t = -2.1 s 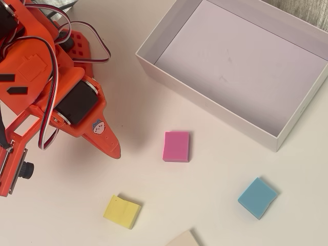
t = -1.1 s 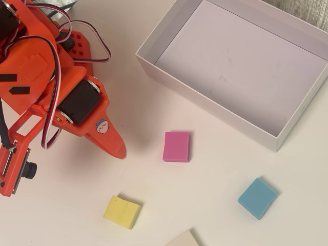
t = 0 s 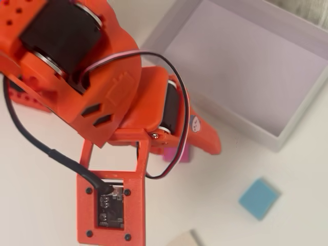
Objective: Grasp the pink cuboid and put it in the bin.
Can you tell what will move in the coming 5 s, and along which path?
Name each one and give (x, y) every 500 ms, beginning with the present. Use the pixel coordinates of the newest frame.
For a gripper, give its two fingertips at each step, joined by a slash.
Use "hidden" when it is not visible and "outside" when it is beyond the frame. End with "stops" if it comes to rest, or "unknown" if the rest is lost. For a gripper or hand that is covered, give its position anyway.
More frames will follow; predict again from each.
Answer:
pink cuboid: (176, 147) (176, 147) (176, 147) (173, 147) (167, 148) (201, 132) (245, 76) (231, 36) (230, 60) stops
gripper: (163, 150)/(208, 154) (146, 139)/(194, 142) (145, 145)/(191, 150) (154, 146)/(195, 148) (154, 147)/(171, 148) (185, 164)/(202, 164) (254, 21)/(273, 8) (208, 53)/(224, 45) (242, 58)/(300, 27) (229, 141)/(252, 95) (137, 178)/(153, 182)

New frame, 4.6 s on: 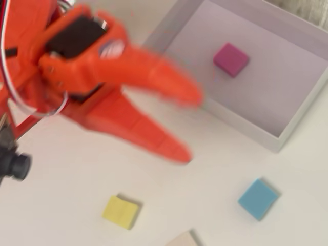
gripper: (192, 171)/(208, 142) (130, 171)/(144, 176) (120, 156)/(120, 156) stops

